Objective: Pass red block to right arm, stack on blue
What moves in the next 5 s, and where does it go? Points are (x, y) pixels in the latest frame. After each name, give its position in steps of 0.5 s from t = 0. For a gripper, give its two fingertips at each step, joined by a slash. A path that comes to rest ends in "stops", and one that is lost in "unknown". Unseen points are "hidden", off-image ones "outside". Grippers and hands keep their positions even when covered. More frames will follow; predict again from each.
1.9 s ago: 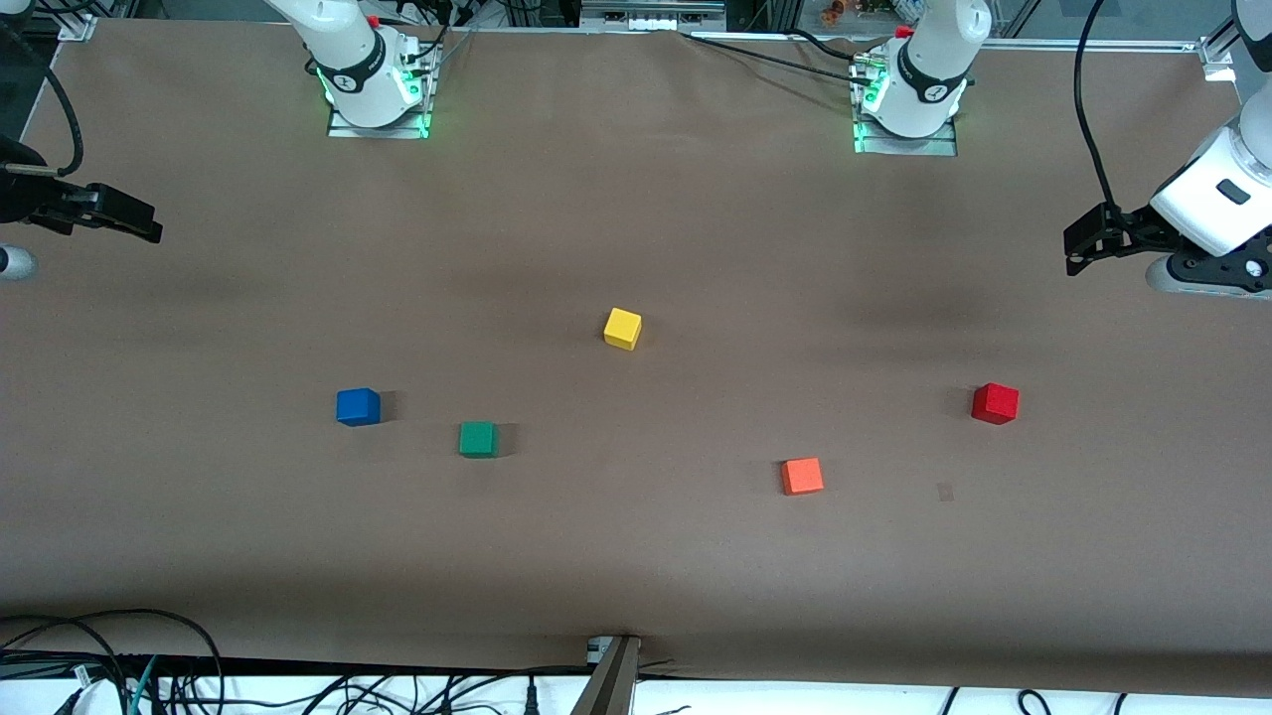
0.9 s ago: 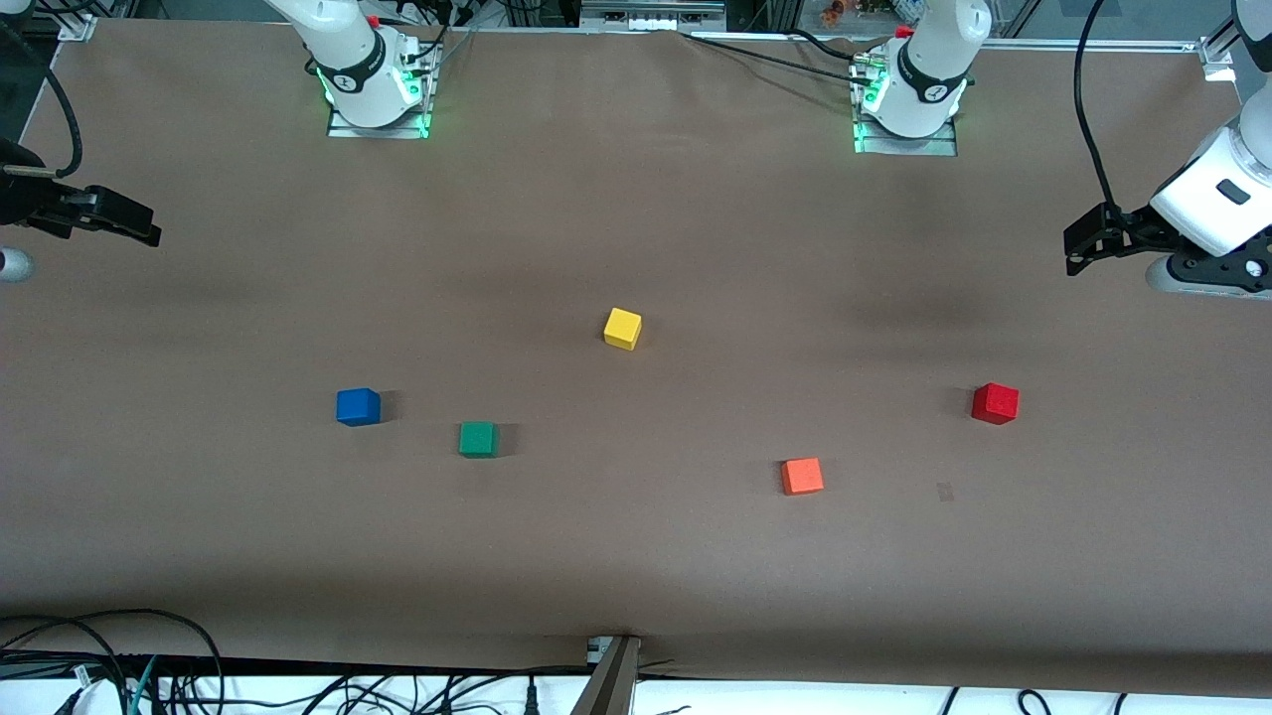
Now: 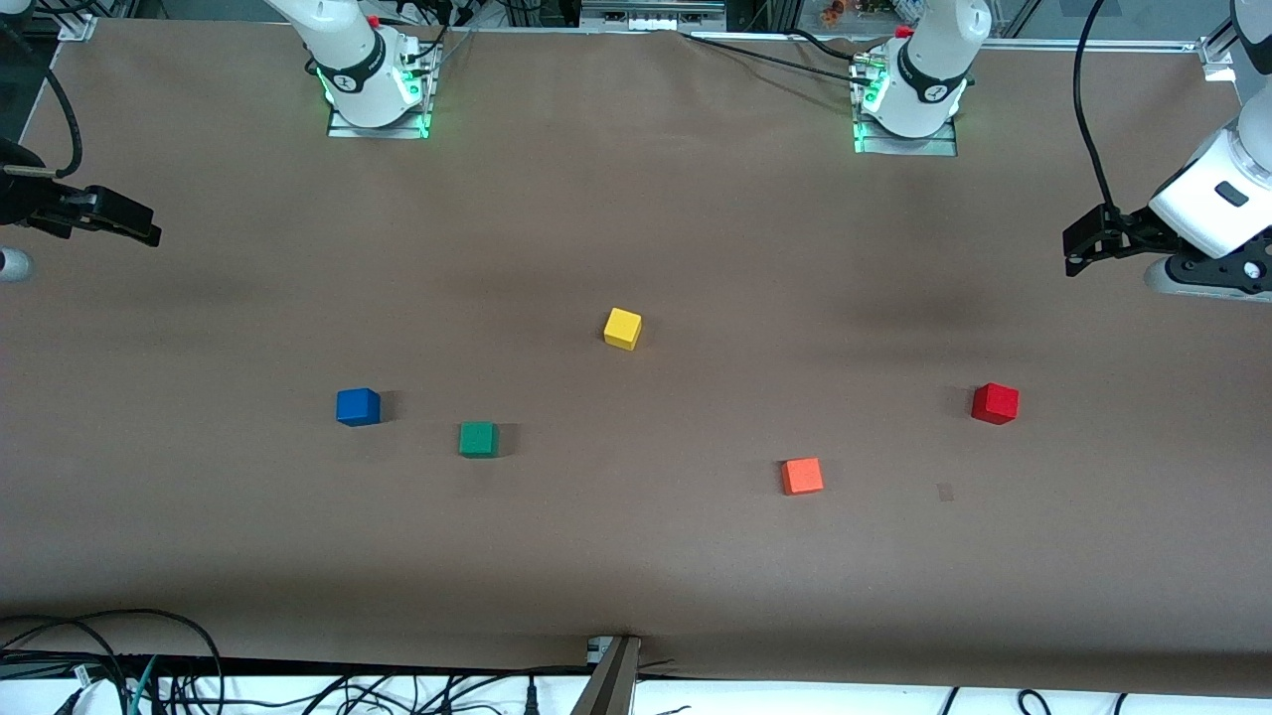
red block: (996, 403) (996, 403) (996, 403) (996, 403) (996, 403) (996, 403) (1002, 407) (958, 392) (865, 374) (772, 356) (667, 332)
robot's left gripper: (1072, 268)/(1158, 276) (1049, 293)/(1128, 301) (1036, 359)/(1106, 364) (1004, 396)/(1067, 401) (979, 404)/(1036, 411) (976, 402)/(1025, 409) (986, 405)/(1017, 411) (938, 381)/(967, 393) (867, 358)/(883, 383) (768, 335)/(774, 371) (660, 316)/(664, 355)
robot's right gripper: (74, 231)/(154, 239) (76, 233)/(155, 240) (106, 249)/(181, 255) (115, 253)/(189, 258) (122, 257)/(195, 263) (159, 265)/(226, 266) (225, 280)/(279, 278) (299, 304)/(337, 291) (383, 321)/(401, 312) (474, 343)/(486, 338) (546, 347)/(553, 343)

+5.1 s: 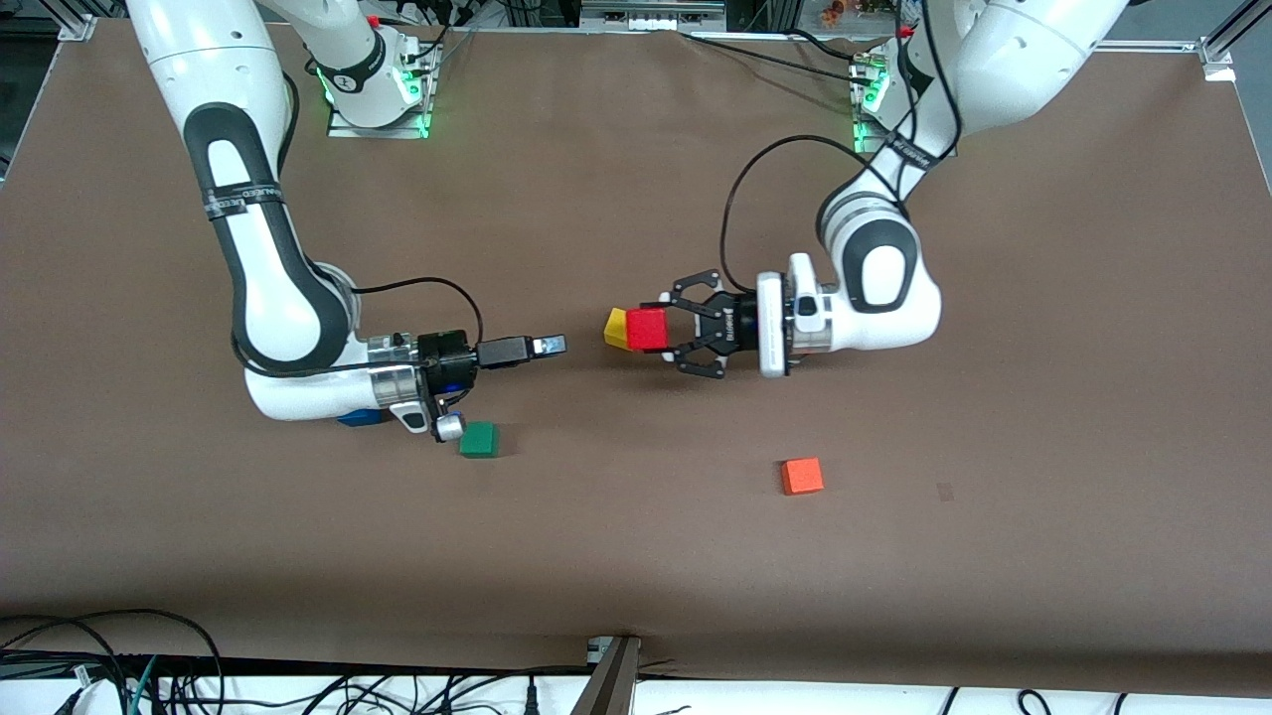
red block: (646, 328) (617, 330) (605, 333) (593, 336) (587, 338) (581, 341) (552, 356) (481, 375) (399, 393) (347, 403) (328, 401)
robot's left gripper: (643, 311)/(646, 350) (611, 314)/(614, 352) (595, 319)/(599, 358) (581, 320)/(586, 359) (581, 321)/(586, 360) (579, 321)/(584, 360) (592, 313)/(602, 379) (666, 320)/(669, 388) (778, 268)/(778, 336) (846, 216)/(866, 278) (933, 223)/(994, 261)
robot's right gripper: (556, 346)/(563, 342) (574, 342)/(582, 338) (594, 340)/(603, 336) (600, 335)/(609, 329) (604, 326)/(609, 323) (602, 327)/(607, 323) (578, 344)/(582, 341) (494, 371)/(506, 365) (398, 391)/(422, 382) (337, 401)/(368, 392) (315, 399)/(347, 392)

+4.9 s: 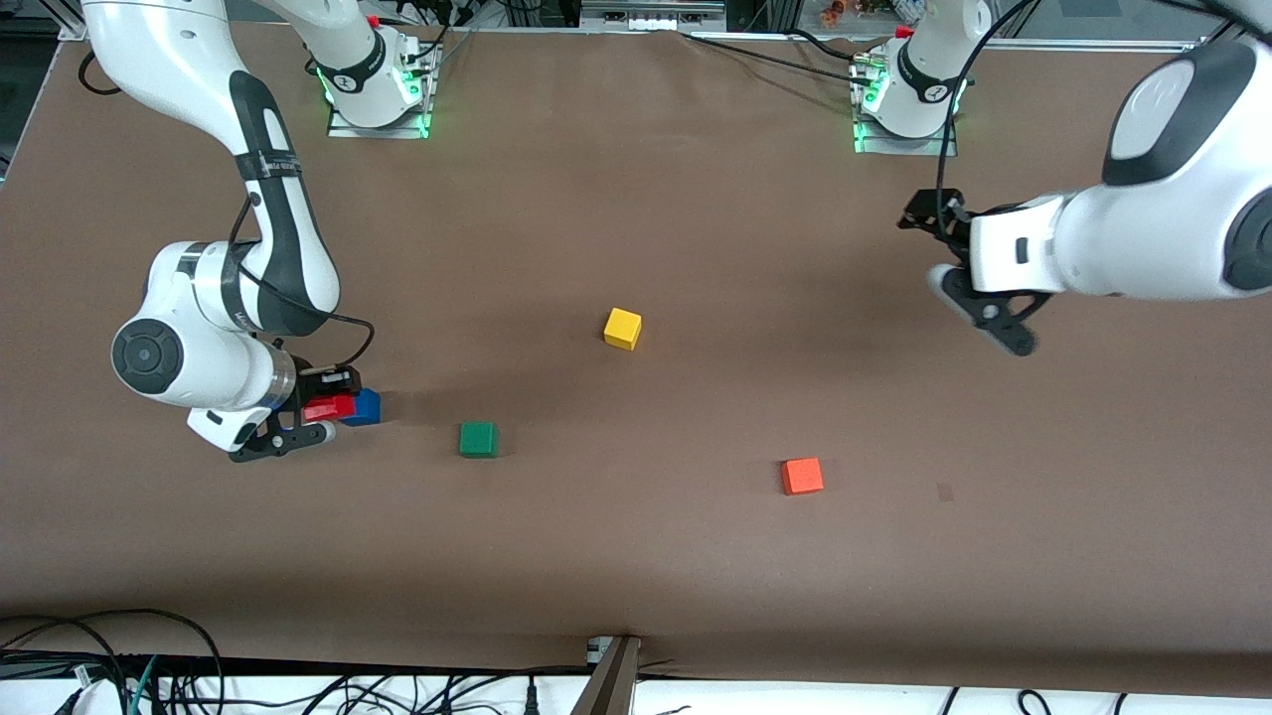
robot's left gripper: (907, 220)/(956, 266) (997, 225)/(1075, 251) (1038, 253)/(1119, 263) (1046, 256)/(1125, 262) (1045, 258)/(1124, 260) (1045, 260)/(1124, 262) (1044, 262)/(1123, 266) (1043, 263)/(1122, 266) (1040, 263)/(1120, 266) (1036, 269)/(1114, 270) (1002, 264)/(1081, 268)
robot's right gripper: (319, 398)/(352, 390) (314, 401)/(347, 395) (321, 401)/(354, 396) (331, 395)/(363, 390) (332, 394)/(364, 389) (330, 394)/(365, 390) (313, 400)/(368, 393) (286, 402)/(344, 395) (224, 387)/(289, 381) (164, 352)/(237, 349) (156, 268)/(234, 267)

